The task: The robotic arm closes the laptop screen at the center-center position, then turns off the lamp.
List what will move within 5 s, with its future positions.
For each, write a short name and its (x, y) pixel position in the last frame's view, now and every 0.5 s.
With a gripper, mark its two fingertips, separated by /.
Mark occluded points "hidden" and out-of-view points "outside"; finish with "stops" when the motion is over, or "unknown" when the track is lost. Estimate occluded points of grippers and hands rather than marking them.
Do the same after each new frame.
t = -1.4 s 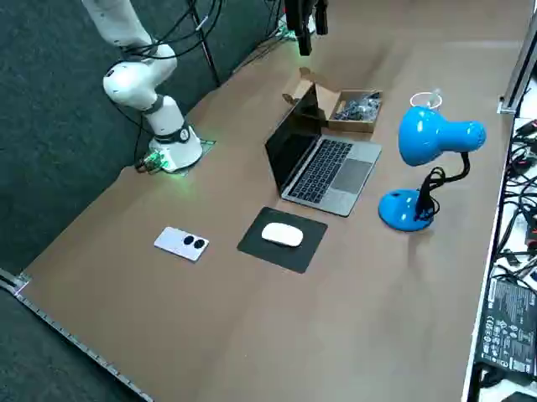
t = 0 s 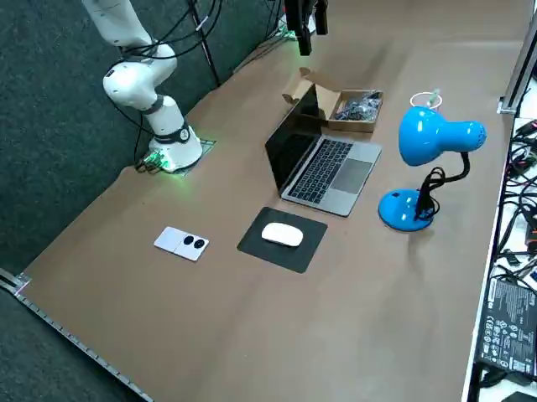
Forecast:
black robot gripper: (305, 54)/(322, 33) (286, 54)/(303, 35) (266, 54)/(283, 37) (247, 54)/(263, 39) (247, 66)/(256, 58) (250, 79)/(254, 76) (260, 95)/(264, 92) (270, 112)/(274, 108) (280, 119)/(283, 116) (290, 118)/(293, 115) (302, 121)/(305, 118)

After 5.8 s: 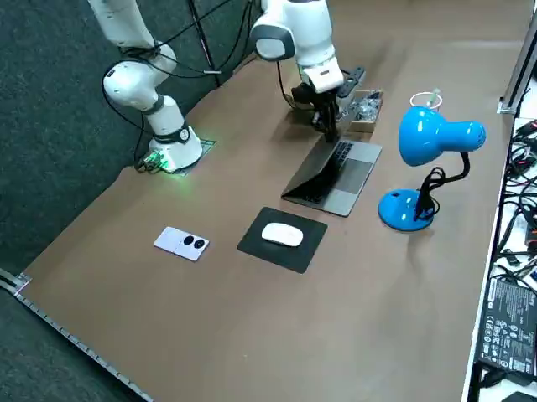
black robot gripper: (330, 141)/(333, 137) (337, 154)/(340, 151) (343, 165)/(346, 162) (346, 165)/(349, 162) (348, 153)/(351, 150) (350, 141)/(352, 137) (361, 132)/(363, 129) (371, 123)/(374, 120) (380, 121)/(383, 118) (383, 134)/(388, 131) (387, 146)/(393, 144)

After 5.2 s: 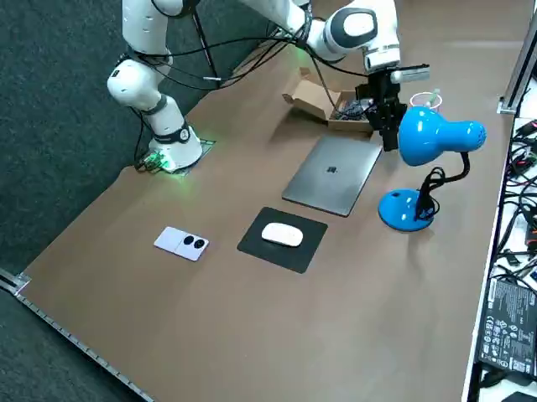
black robot gripper: (388, 150)/(394, 148) (390, 160)/(397, 159) (392, 171)/(399, 169) (393, 178)/(400, 177) (394, 184)/(400, 182) (394, 188)/(401, 186) (395, 192)/(401, 189) stops

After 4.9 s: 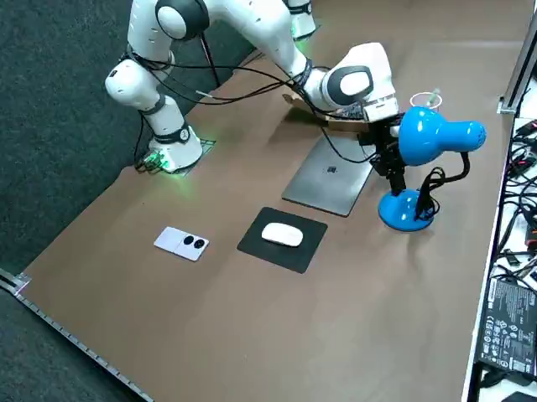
black robot gripper: (395, 195)/(402, 193) (396, 195)/(402, 193) (396, 195)/(403, 193) (397, 195)/(404, 193) (398, 196)/(404, 193) (399, 196)/(406, 193) (400, 196)/(407, 193) (402, 196)/(408, 193) (404, 197)/(410, 195) (399, 182)/(405, 179) (391, 158)/(398, 156)

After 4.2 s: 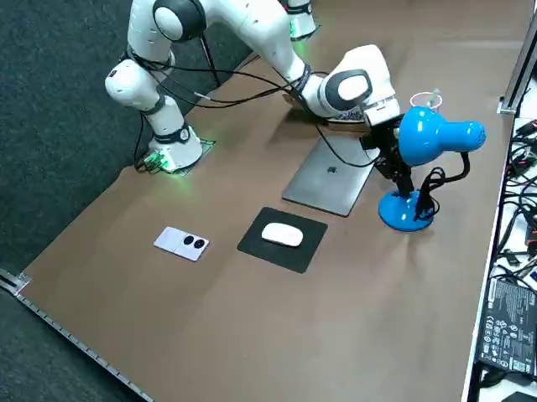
black robot gripper: (404, 198)/(410, 195) (396, 174)/(403, 171) (388, 150)/(395, 148) (380, 126)/(388, 124) (360, 87)/(367, 85) (339, 49)/(347, 47) (304, 38)/(318, 29) (282, 42)/(300, 27) (267, 54)/(288, 33) (270, 58)/(291, 38) (275, 60)/(295, 40)

